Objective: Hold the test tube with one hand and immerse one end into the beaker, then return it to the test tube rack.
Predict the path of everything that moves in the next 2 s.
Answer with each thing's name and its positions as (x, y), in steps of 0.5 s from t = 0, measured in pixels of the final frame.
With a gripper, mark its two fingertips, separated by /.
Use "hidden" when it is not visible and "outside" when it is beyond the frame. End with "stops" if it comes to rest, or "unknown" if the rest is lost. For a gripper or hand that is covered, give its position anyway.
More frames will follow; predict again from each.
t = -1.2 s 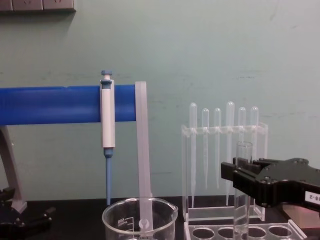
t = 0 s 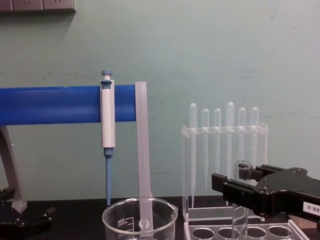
robot's right gripper: (217, 182)/(239, 171) (236, 159)/(275, 142) (319, 156)/outside outside outside

